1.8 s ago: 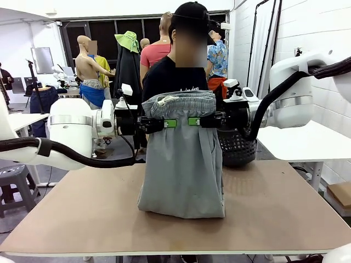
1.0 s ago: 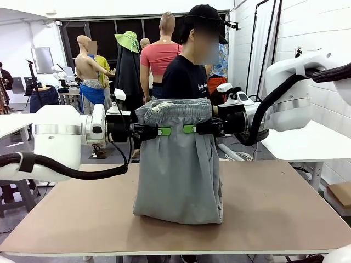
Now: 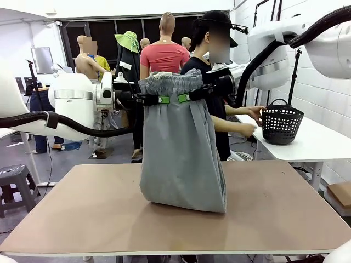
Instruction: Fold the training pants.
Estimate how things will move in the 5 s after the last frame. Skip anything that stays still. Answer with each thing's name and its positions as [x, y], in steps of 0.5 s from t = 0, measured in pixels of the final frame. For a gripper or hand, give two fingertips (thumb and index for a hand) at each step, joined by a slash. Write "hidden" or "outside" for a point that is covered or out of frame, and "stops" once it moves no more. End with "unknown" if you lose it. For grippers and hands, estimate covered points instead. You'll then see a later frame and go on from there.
grey training pants: [180, 146] [180, 148] [177, 134] [175, 128] [174, 133] [174, 146] [175, 159] [175, 163] [174, 165] [174, 175] [174, 184]
hand on the left: [255, 127]/[257, 129] [279, 112]/[288, 117] [273, 117]/[280, 125] outside outside outside outside outside outside outside outside
robot's left gripper: [170, 100]/[170, 100] [170, 102]/[169, 101] [166, 88]/[165, 88] [162, 77]/[161, 77] [166, 95]/[166, 95] [167, 111]/[166, 111] [168, 127]/[167, 127] [167, 134]/[166, 134] [167, 136]/[167, 136] [166, 152]/[165, 152] [166, 166]/[166, 166]
robot's right gripper: [177, 100]/[178, 100] [178, 101]/[179, 101] [176, 88]/[176, 88] [172, 79]/[172, 79] [176, 96]/[176, 96] [177, 114]/[177, 113] [178, 129]/[178, 128] [178, 136]/[178, 135] [178, 137]/[178, 136] [178, 153]/[179, 151] [180, 166]/[181, 165]

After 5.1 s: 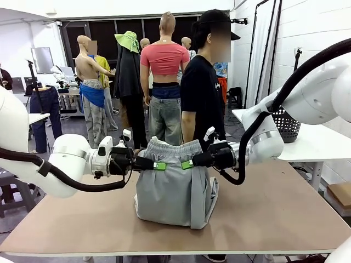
grey training pants: [174, 186] [175, 188] [176, 189] [176, 190] [177, 191] [177, 192] [177, 193] [177, 194] stops
robot's left gripper: [166, 168]/[166, 169] [166, 169]/[166, 170] [170, 171]/[170, 171] [171, 171]/[171, 172] [171, 172]/[170, 173] [172, 173]/[172, 174] [173, 177]/[173, 179] [174, 180]/[174, 181] [175, 180]/[174, 182] [166, 176]/[162, 184] [156, 163]/[150, 176]
robot's right gripper: [180, 169]/[181, 168] [180, 169]/[180, 168] [184, 169]/[183, 168] [183, 170]/[183, 169] [182, 172]/[182, 170] [184, 174]/[184, 172] [185, 178]/[185, 176] [186, 180]/[185, 179] [187, 181]/[186, 179] [201, 183]/[197, 173] [215, 175]/[205, 162]

